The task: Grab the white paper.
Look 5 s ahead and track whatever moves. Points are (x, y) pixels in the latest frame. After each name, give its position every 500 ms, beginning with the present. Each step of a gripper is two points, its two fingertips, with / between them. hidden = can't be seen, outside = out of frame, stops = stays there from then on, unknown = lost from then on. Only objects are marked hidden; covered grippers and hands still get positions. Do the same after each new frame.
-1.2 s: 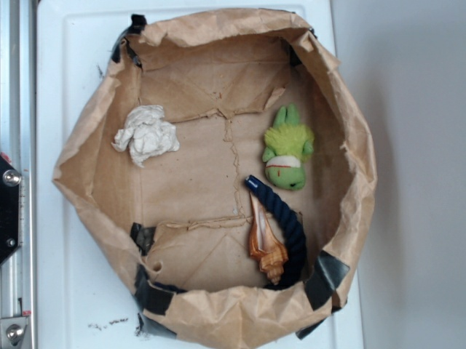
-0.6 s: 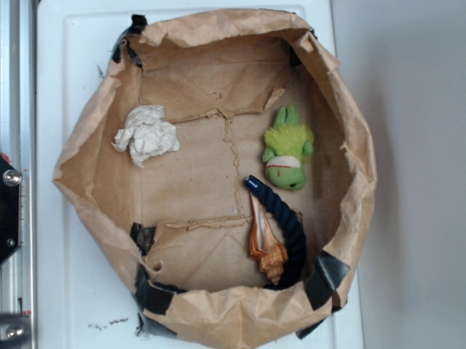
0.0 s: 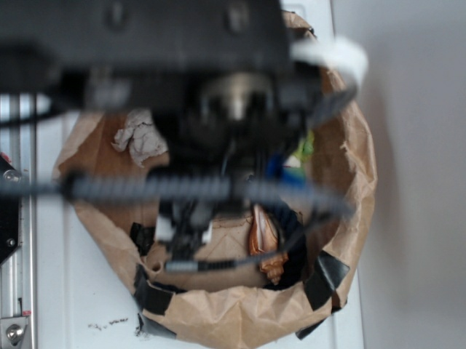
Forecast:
robot gripper: (186, 225)/(202, 131) (183, 157)/(203, 74) (171, 162)/(192, 80) (160, 168)/(181, 86) (153, 169)/(172, 95) (158, 169)/(172, 100) (159, 174)/(172, 106) (155, 183)/(174, 109) (152, 181)/(172, 104) (145, 176)/(162, 105) (139, 171)/(152, 105)

